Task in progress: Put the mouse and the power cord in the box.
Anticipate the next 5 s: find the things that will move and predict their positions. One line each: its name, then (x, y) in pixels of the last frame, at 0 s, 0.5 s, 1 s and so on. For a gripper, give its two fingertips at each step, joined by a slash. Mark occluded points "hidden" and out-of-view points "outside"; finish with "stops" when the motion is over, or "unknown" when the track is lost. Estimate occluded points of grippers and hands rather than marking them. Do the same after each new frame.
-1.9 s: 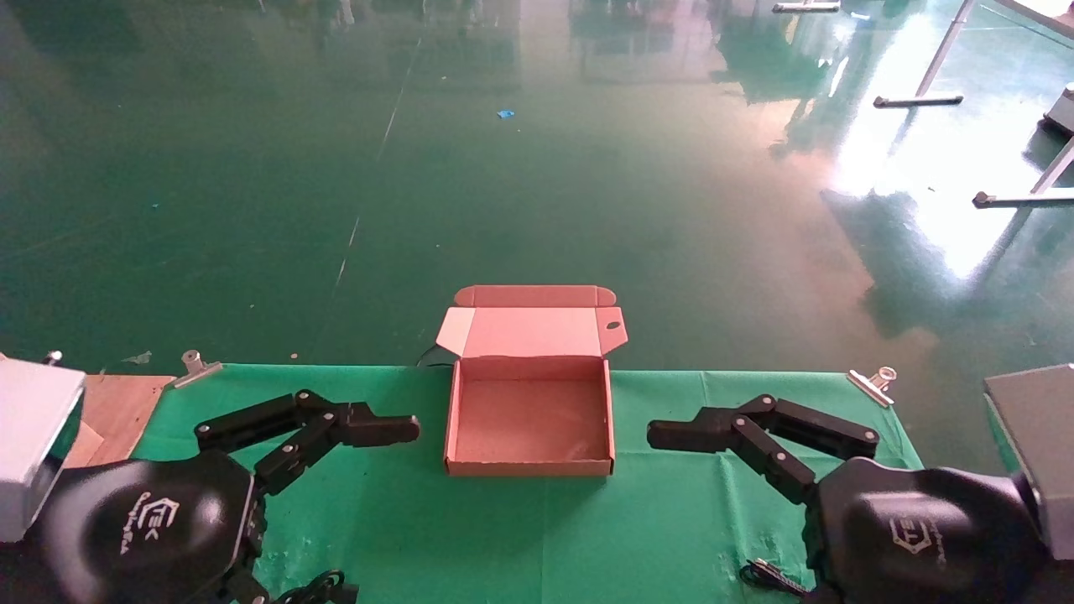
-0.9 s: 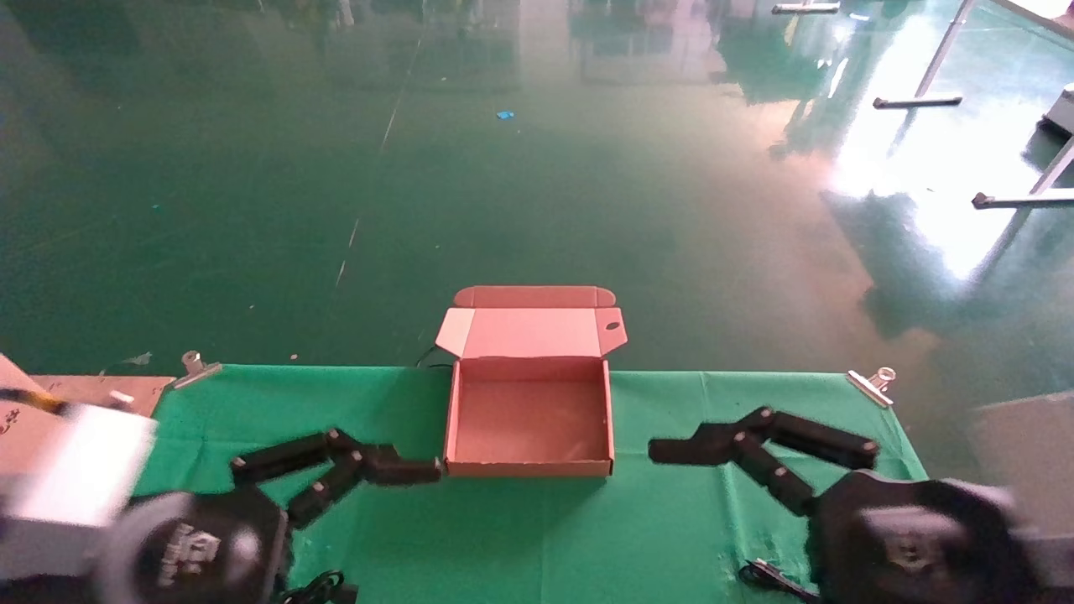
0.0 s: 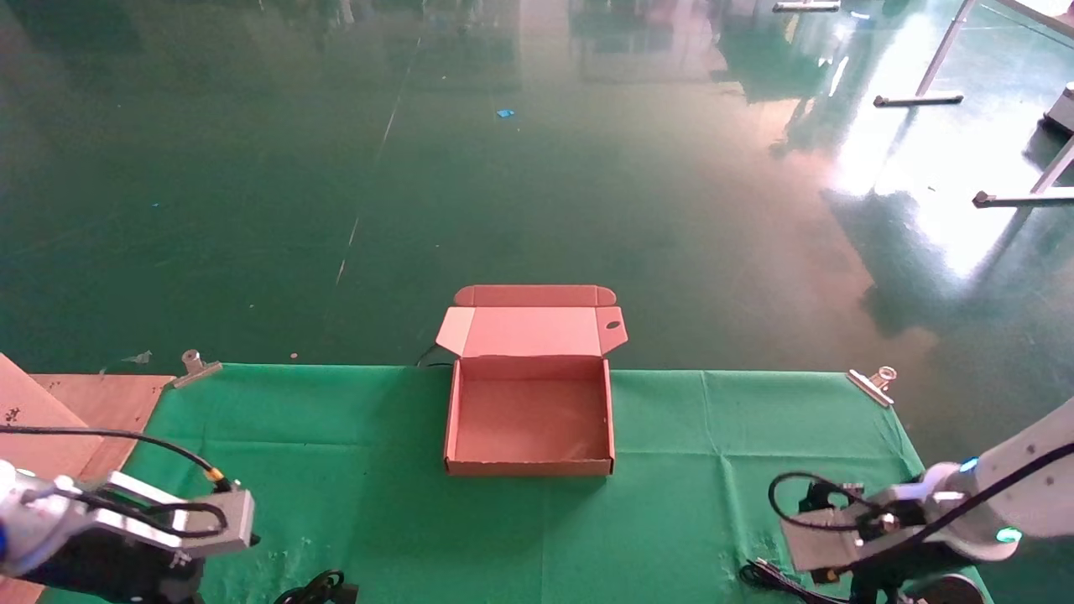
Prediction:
black bundled power cord: (299, 599) (299, 599) (299, 599) (299, 599) (299, 599) (299, 599) (305, 581) (334, 494) (393, 396) (463, 297) (477, 268)
black wired mouse: (844, 596) (844, 596) (844, 596) (844, 596) (845, 597) (847, 599) (842, 589) (814, 529) (745, 447) (633, 342) (601, 354)
left gripper: (255, 540)/(238, 602) (261, 550)/(244, 602) (267, 559)/(250, 602) (274, 567)/(257, 602) (275, 578)/(263, 602) (276, 589)/(269, 602) (283, 580)/(280, 587) (314, 491)/(310, 502) (375, 390)/(372, 404) (448, 285)/(445, 299) (467, 262)/(463, 275)
right gripper: (802, 507)/(816, 602) (795, 525)/(808, 602) (790, 533)/(804, 602) (787, 535)/(800, 602) (787, 553)/(797, 602) (787, 570)/(793, 600) (781, 566)/(785, 581) (753, 479)/(757, 492) (704, 381)/(707, 393) (607, 273)/(611, 285) (599, 287)/(602, 299)

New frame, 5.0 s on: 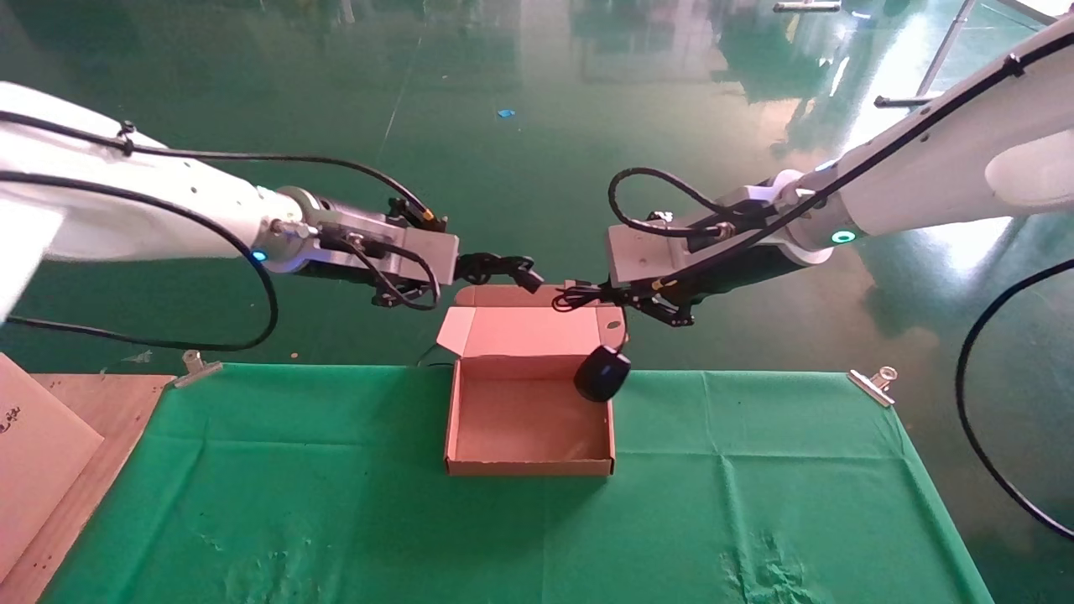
black bundled power cord: (477, 268) (550, 312) (537, 351) (524, 390) (519, 403) (514, 410) stops
black wired mouse: (601, 354) (624, 349) (633, 374) (643, 399) (610, 383) (566, 356) (560, 373) (566, 385) (578, 410) stops
left gripper: (467, 262)/(463, 275) (537, 307)/(535, 320) (528, 342)/(524, 357) (519, 377)/(512, 394) (476, 345)/(477, 384) (425, 295)/(436, 362) (412, 264)/(435, 345) (414, 260)/(438, 342) (414, 261)/(438, 342) (421, 258)/(451, 340) (426, 257)/(465, 344)
right gripper: (599, 287)/(602, 299) (614, 287)/(618, 299) (622, 310)/(625, 322) (629, 333)/(633, 344) (593, 317)/(596, 330) (545, 292)/(548, 305) (542, 329)/(545, 342) (546, 346)/(550, 360) (547, 324)/(550, 385) (544, 342)/(544, 421) (549, 364)/(531, 455)

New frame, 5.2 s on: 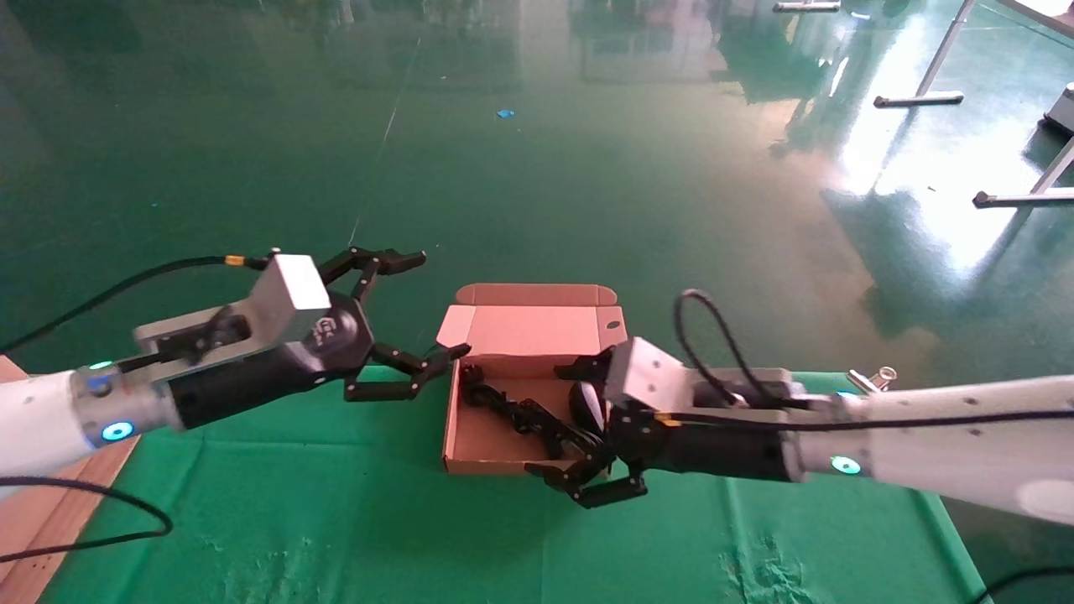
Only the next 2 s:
left gripper: (426, 257)/(470, 347) (421, 290)/(461, 404) (420, 388)/(430, 538) (419, 443)/(408, 602) (420, 433)/(408, 602)
right gripper: (554, 371)/(525, 468) (586, 379)/(554, 497) (635, 418)/(618, 573) (653, 443)/(652, 602) (649, 438)/(651, 602)

